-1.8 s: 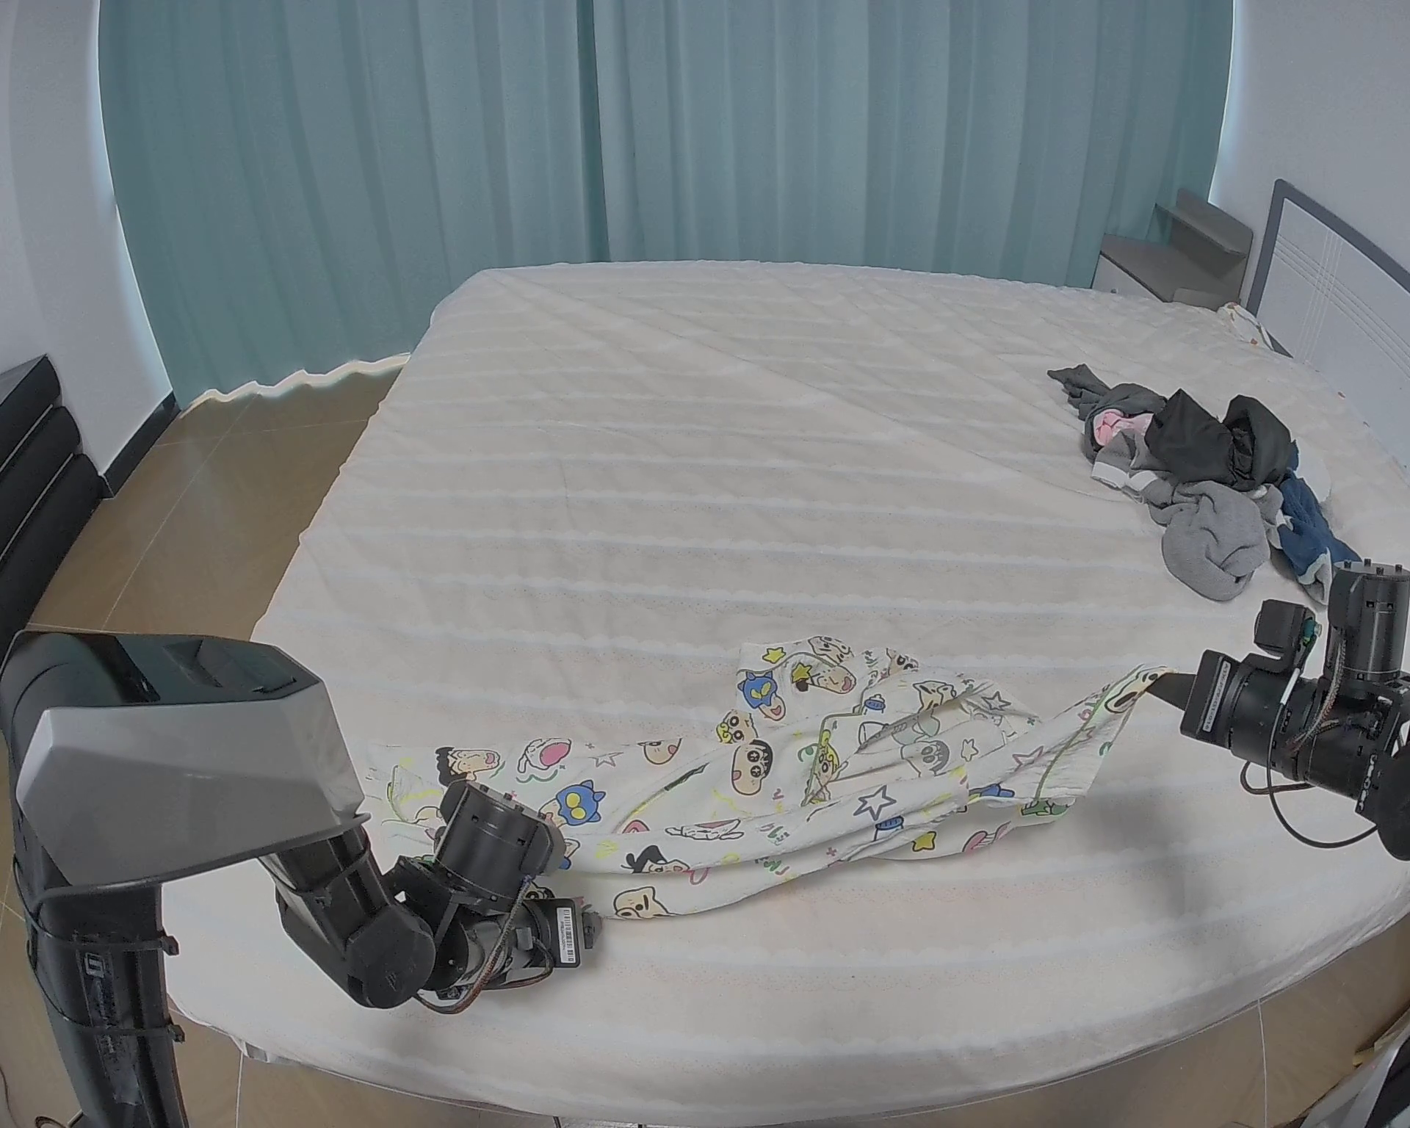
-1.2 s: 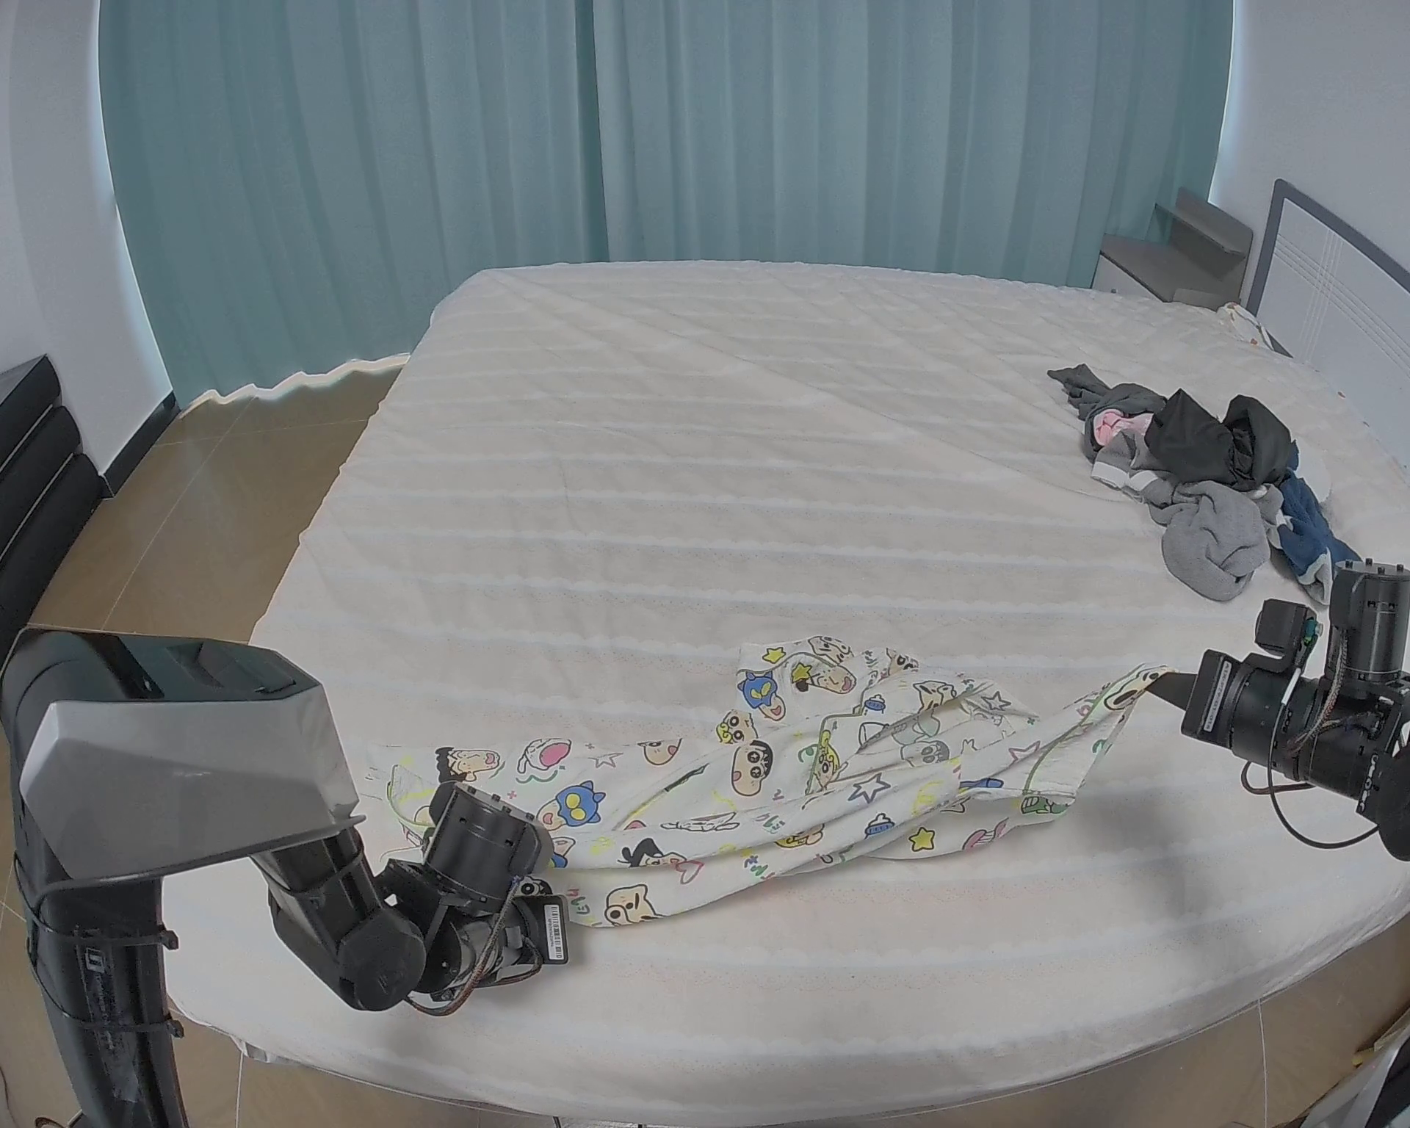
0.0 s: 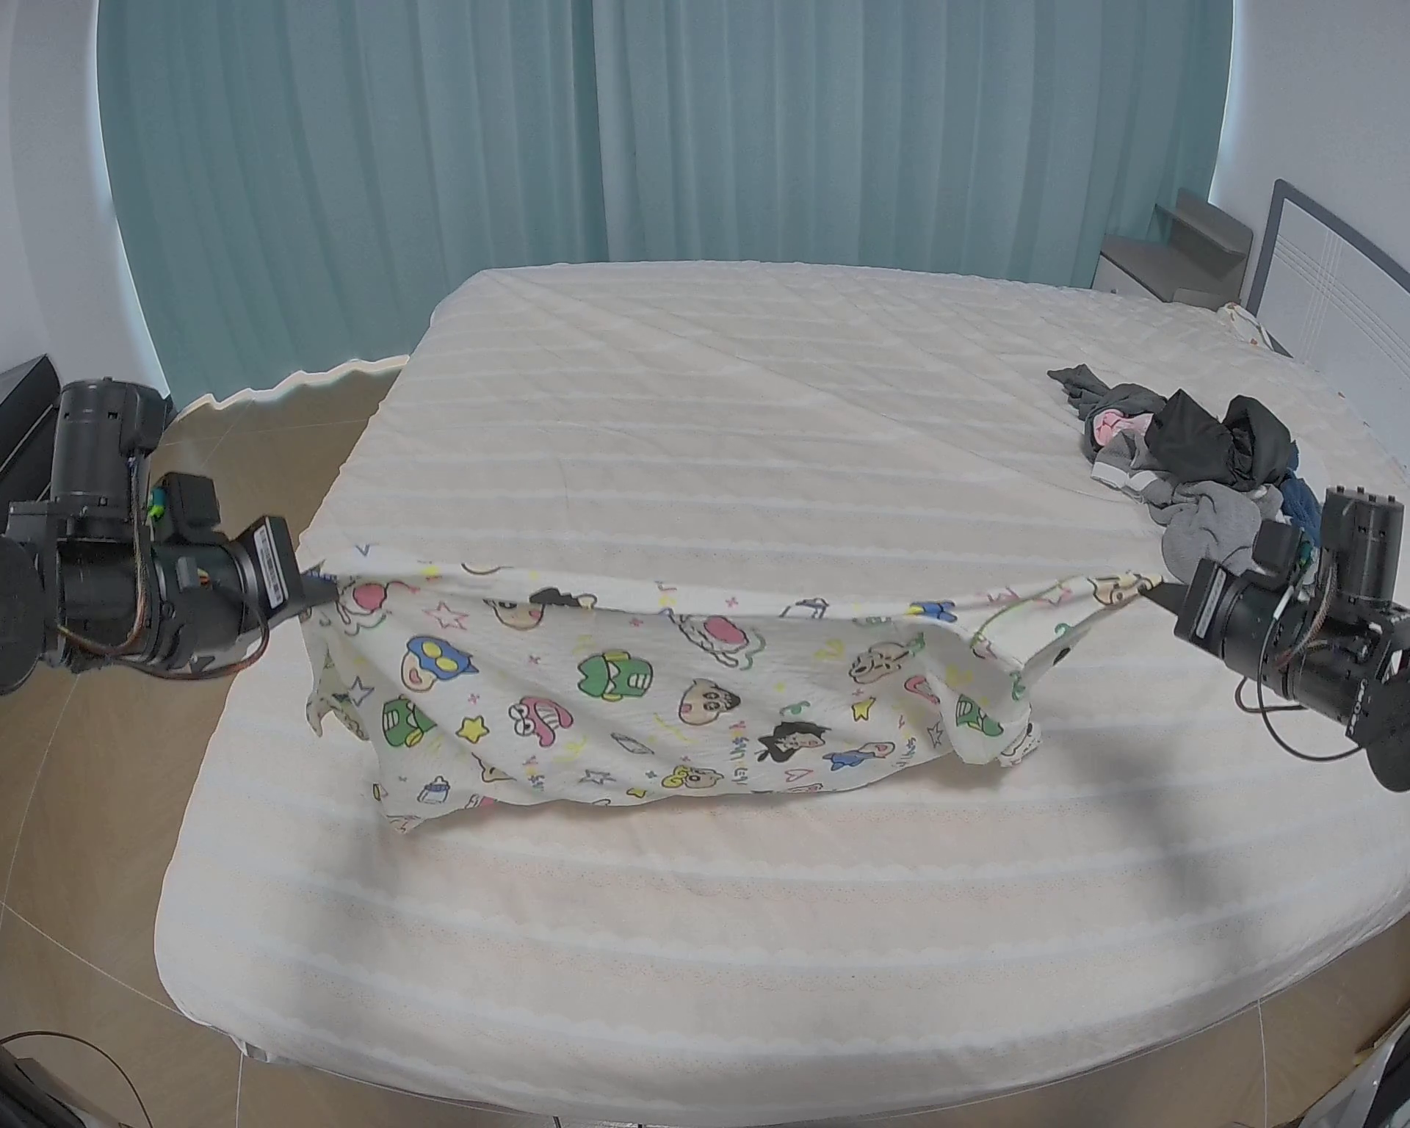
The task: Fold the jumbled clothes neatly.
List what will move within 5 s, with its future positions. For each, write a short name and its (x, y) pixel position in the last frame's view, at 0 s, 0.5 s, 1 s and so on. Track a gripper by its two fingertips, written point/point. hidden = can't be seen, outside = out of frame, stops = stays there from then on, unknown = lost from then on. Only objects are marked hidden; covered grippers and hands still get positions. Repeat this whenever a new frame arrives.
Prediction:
white cartoon-print pajama shirt: (672, 690) (558, 597) (470, 527) (497, 508) (509, 500) (500, 520) (501, 530) (508, 547) (516, 565) (524, 584) (604, 461)
robot's left gripper: (317, 595)/(322, 592) (316, 333)/(320, 329) (315, 192)/(319, 187) (402, 174)/(406, 168) (392, 43)/(397, 35) (376, 75)/(380, 65) (368, 86)/(372, 76) (376, 114)/(380, 103) (378, 125)/(382, 113) (359, 184)/(363, 175) (353, 88)/(358, 82)
robot's right gripper: (1147, 573)/(1150, 575) (1146, 321)/(1149, 324) (1168, 185)/(1171, 189) (1021, 477)/(1025, 479) (814, 644)/(906, 644) (746, 695)/(849, 661) (701, 772)/(804, 712) (647, 741)/(755, 679) (716, 702)/(735, 693) (780, 602)/(786, 599) (899, 314)/(905, 314)

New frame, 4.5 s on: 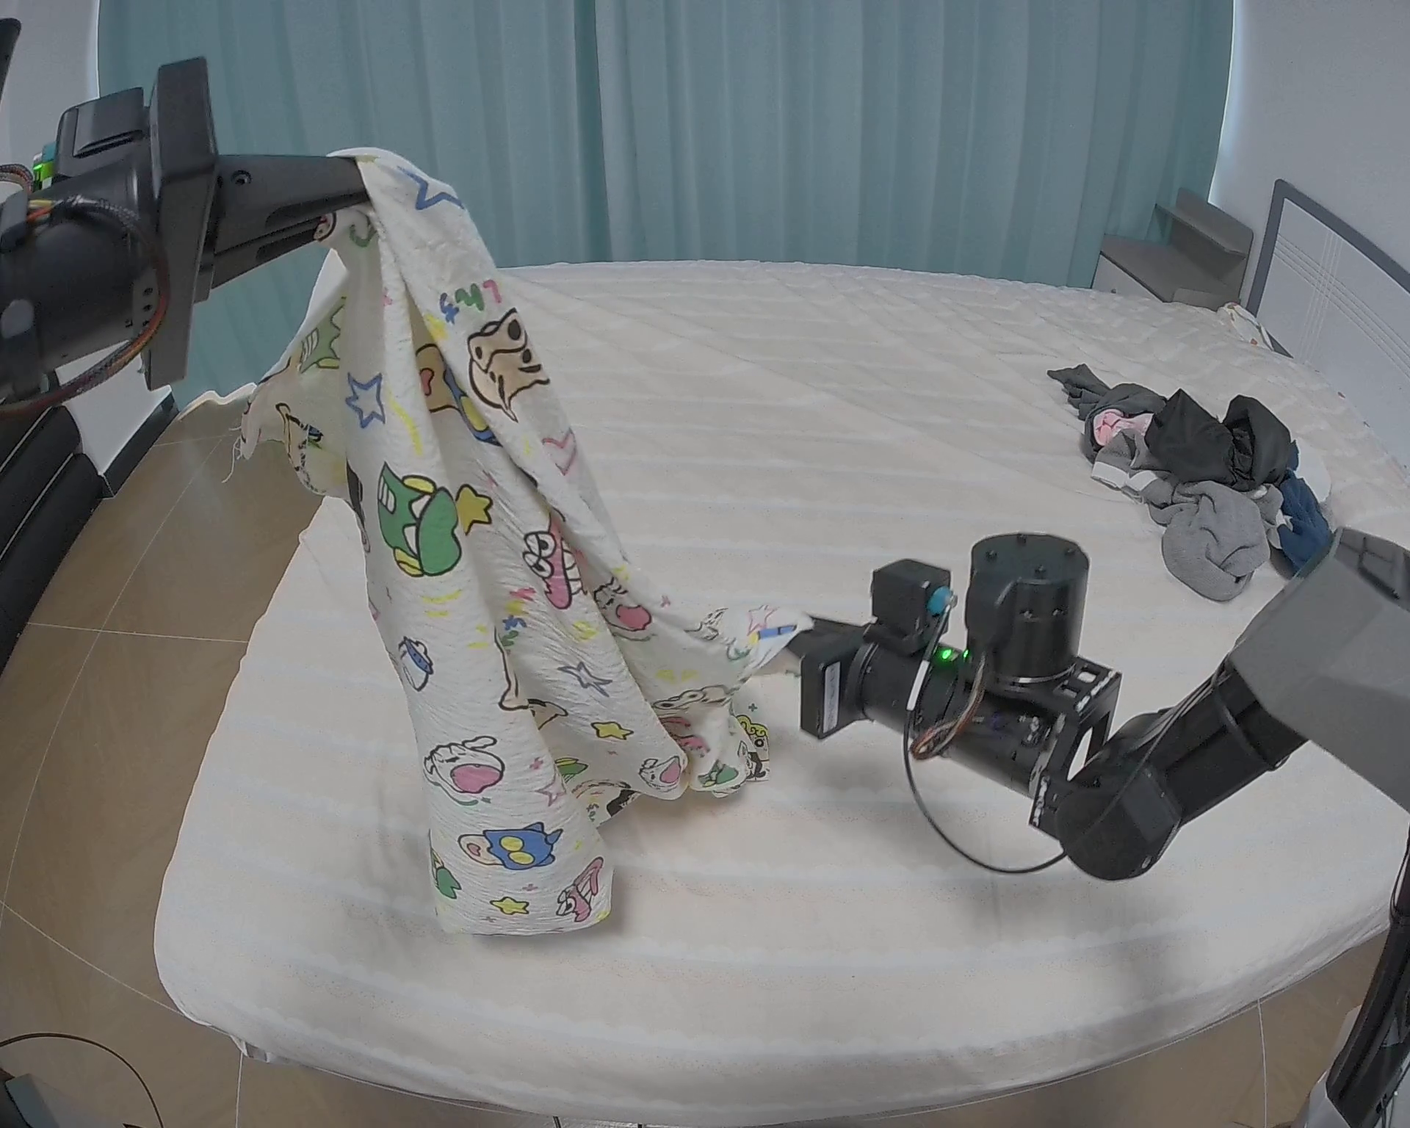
white cartoon-print pajama shirt: (524, 584) (604, 461) (686, 347) (764, 381) (727, 467) (714, 664) (716, 826) (717, 869) (716, 905) (714, 921) (714, 921)
robot's left gripper: (359, 184)/(363, 175) (353, 88)/(358, 82) outside (382, 100)/(387, 96) (328, 237)/(333, 233) (303, 492)/(307, 490) (341, 810)/(345, 810) (396, 970)/(401, 971) (373, 1022)/(460, 1029) (335, 866)/(414, 842) (397, 761)/(475, 725)
robot's right gripper: (780, 602)/(786, 599) (899, 314)/(905, 314) (1000, 103)/(1006, 105) (1035, 122)/(1041, 124) (1058, 262)/(1064, 263) (1075, 549)/(1080, 547) (1042, 864)/(1045, 861) (999, 1011)/(1003, 1007) (959, 1076)/(1016, 1026) (969, 999)/(1040, 947) (969, 931)/(1041, 892)

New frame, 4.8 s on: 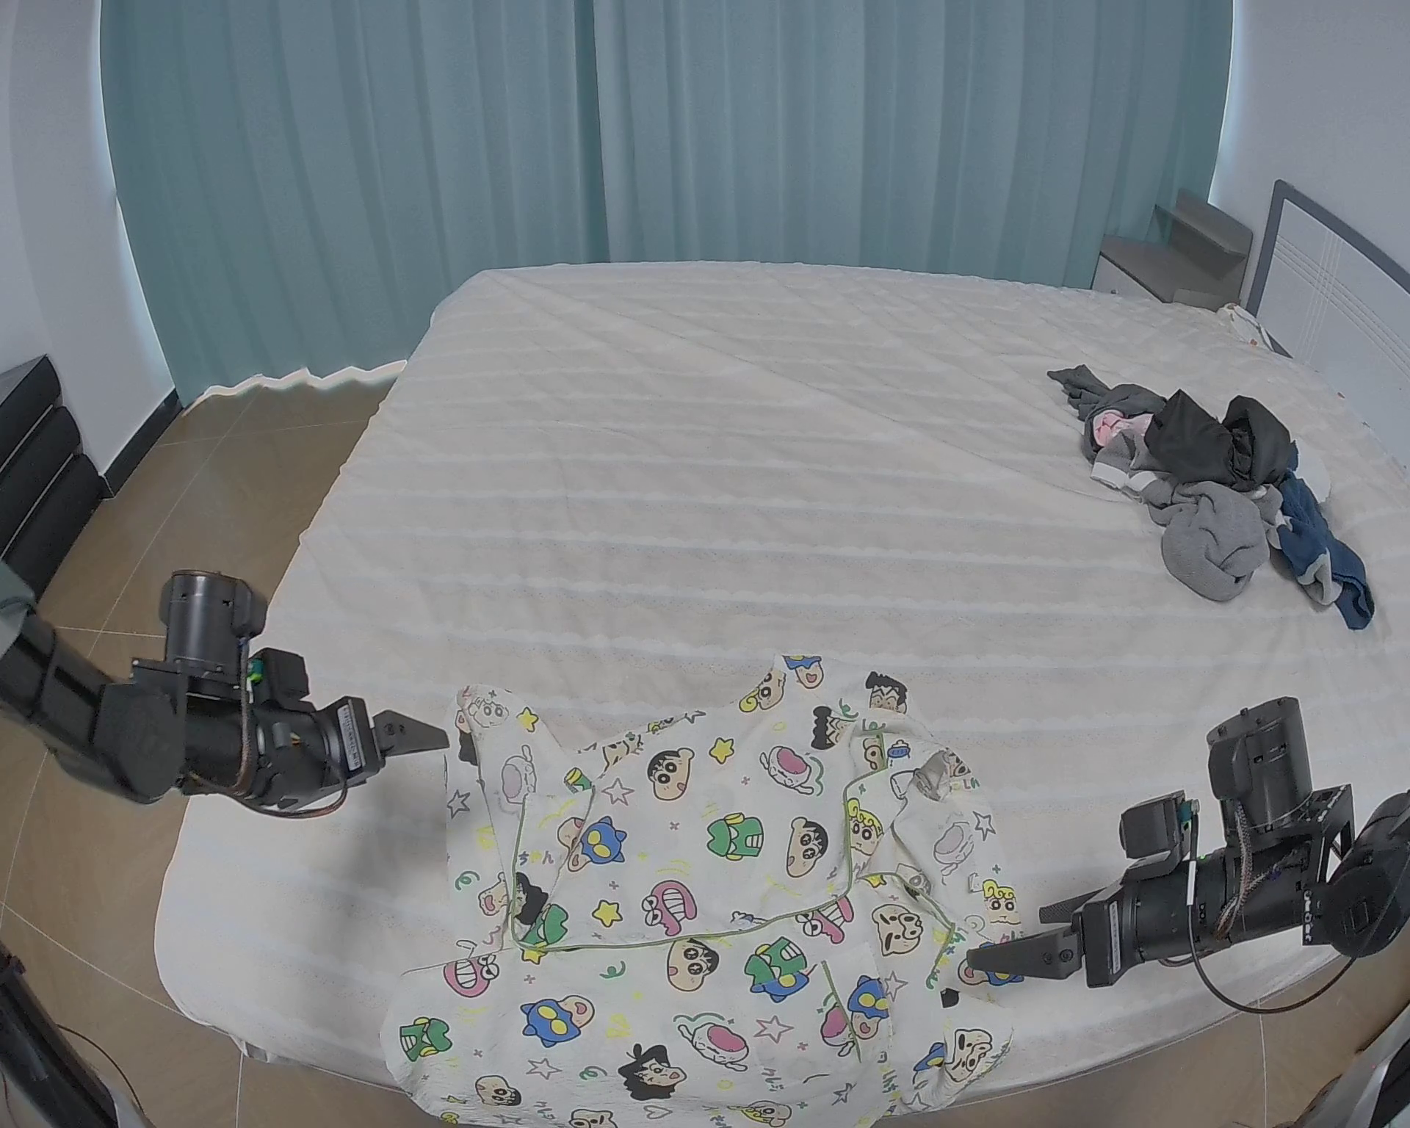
white cartoon-print pajama shirt: (714, 921) (714, 921) (715, 921) (715, 919) (707, 878) (702, 825) (701, 780) (702, 788) (704, 809) (704, 835) (703, 859)
robot's left gripper: (361, 776)/(438, 739) (440, 769)/(521, 740) (485, 761)/(515, 750) (495, 733)/(498, 732) (483, 674)/(486, 672) (460, 502)/(463, 500) (448, 527)/(461, 518) (403, 591)/(478, 546) (349, 564)/(425, 498) (337, 625)/(418, 570) (362, 683)/(443, 638)
robot's right gripper: (969, 944)/(1041, 902) (970, 925)/(1042, 887) (937, 804)/(1016, 788) (884, 753)/(967, 747) (901, 706)/(906, 707) (920, 566)/(925, 567) (912, 566)/(956, 580) (926, 602)/(1004, 623) (964, 664)/(1049, 682) (973, 703)/(1060, 716) (961, 755)/(1049, 763)

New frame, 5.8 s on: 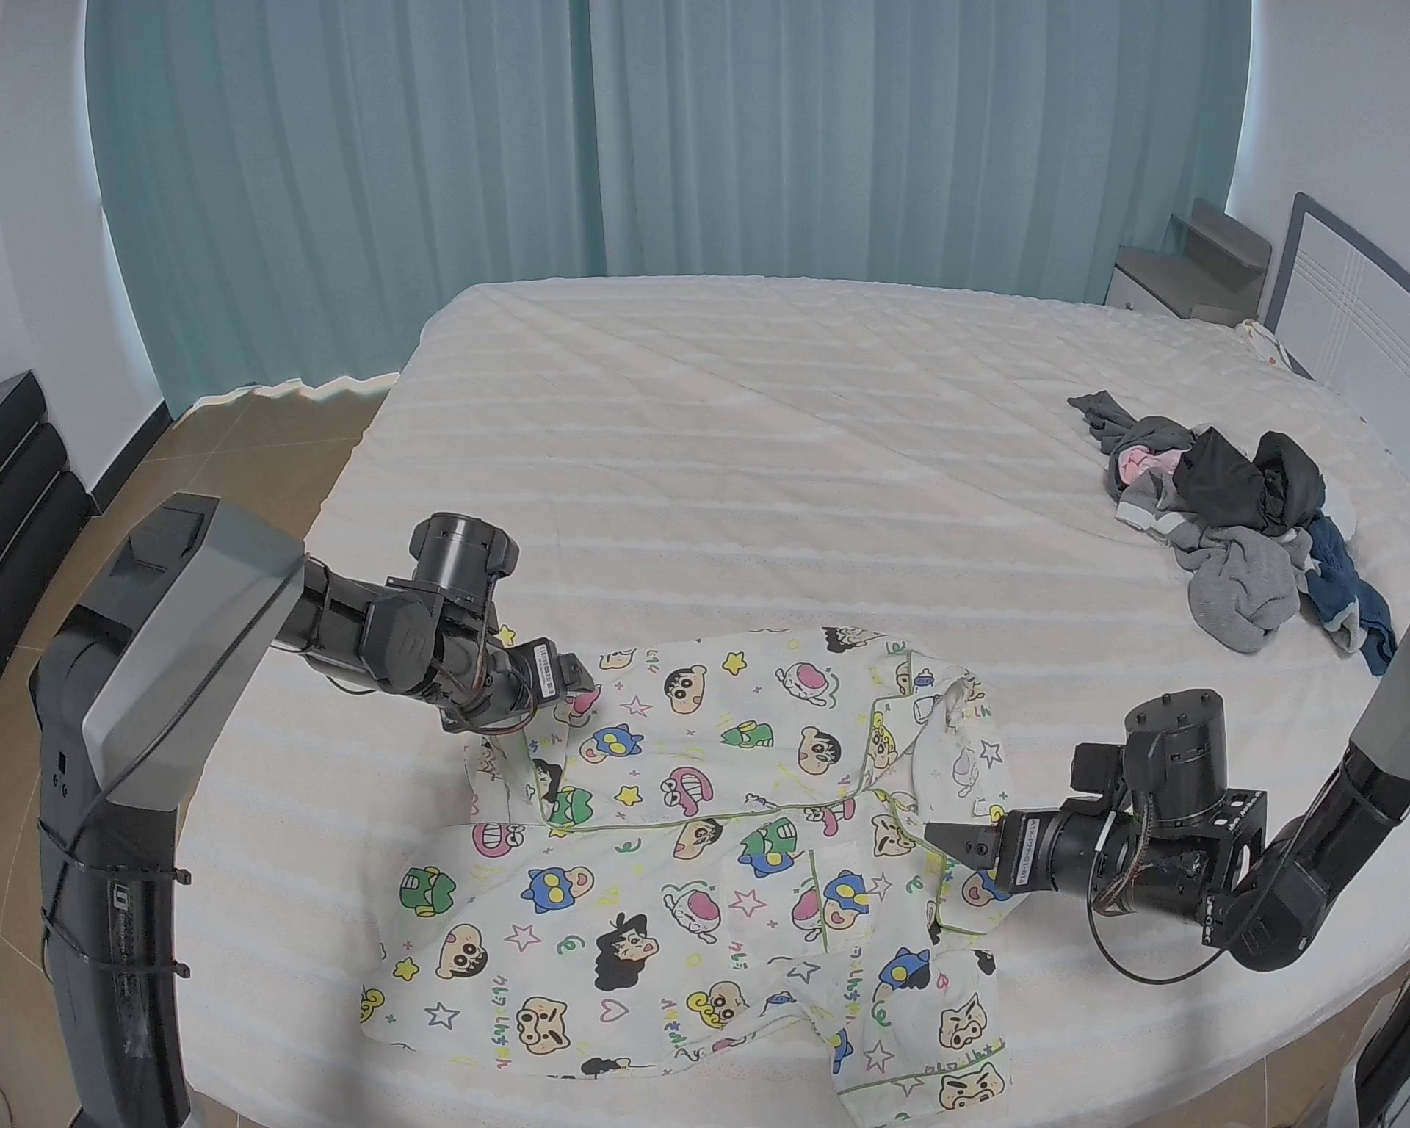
robot's left gripper: (490, 710)/(579, 681) (504, 734)/(590, 703) (529, 729)/(532, 728) (468, 710)/(471, 709) (375, 787)/(378, 786) (373, 823)/(376, 822) (336, 840)/(410, 788) (335, 918)/(410, 890) (335, 993)/(415, 988) (355, 983)/(438, 985) (388, 1014)/(392, 1014)
robot's right gripper: (930, 814)/(1021, 811) (929, 816)/(1021, 814) (931, 820)/(1022, 817) (936, 816)/(1026, 813) (937, 815)/(1027, 812) (952, 804)/(1040, 806) (977, 792)/(1060, 802) (975, 808)/(1058, 818) (976, 827)/(1061, 834) stops

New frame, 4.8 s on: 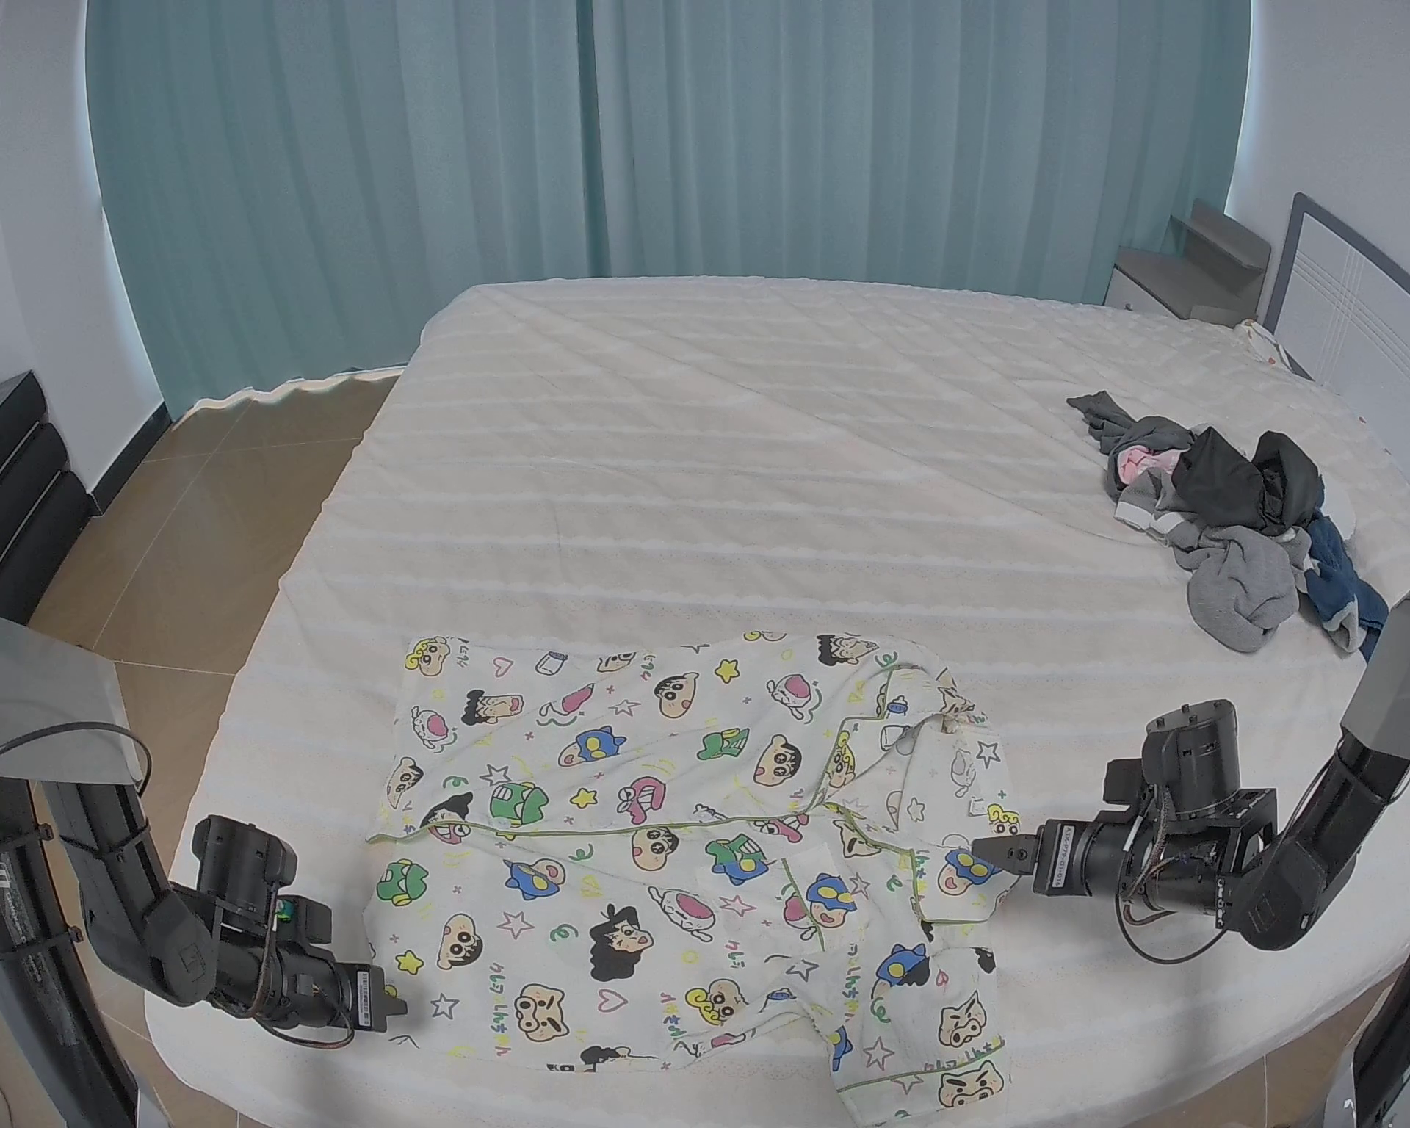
robot's left gripper: (391, 1006)/(403, 1006) (356, 1036)/(360, 1037) (325, 1063)/(329, 1064) (343, 1033)/(346, 1034) (331, 1021)/(333, 1021) stops
robot's right gripper: (976, 832)/(1061, 837) (984, 825)/(1068, 834) (969, 788)/(1051, 802) (959, 768)/(1039, 785) (946, 751)/(1023, 769) (1002, 774)/(1006, 775) (1059, 789)/(1062, 790) (1094, 804)/(1097, 805) (1068, 771)/(1129, 788) (1011, 913)/(1091, 911) (947, 996)/(1032, 969)

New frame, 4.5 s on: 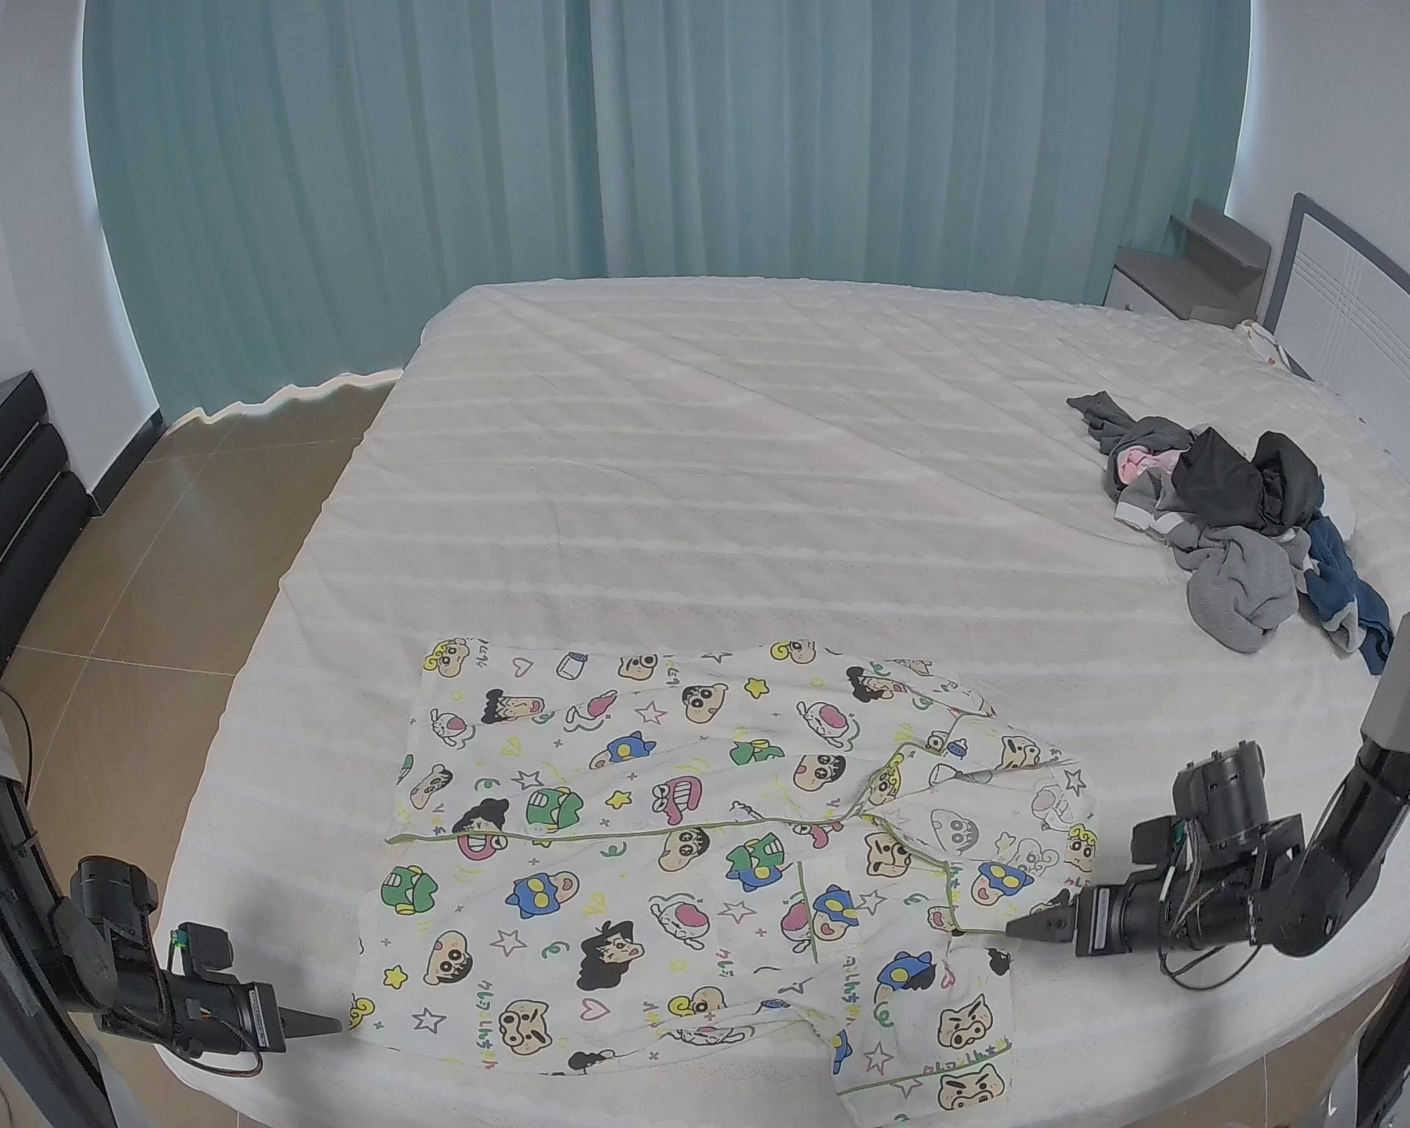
robot's right gripper: (1011, 913)/(1091, 911) (947, 996)/(1032, 969) (938, 1031)/(999, 1007) (984, 1031)/(988, 1029) (1009, 1082)/(1013, 1080) (1011, 1108)/(1015, 1106) (968, 1127)/(1053, 1071) (960, 978)/(1057, 939) (927, 670)/(1022, 689) (929, 624)/(1009, 667) (904, 645)/(982, 685)

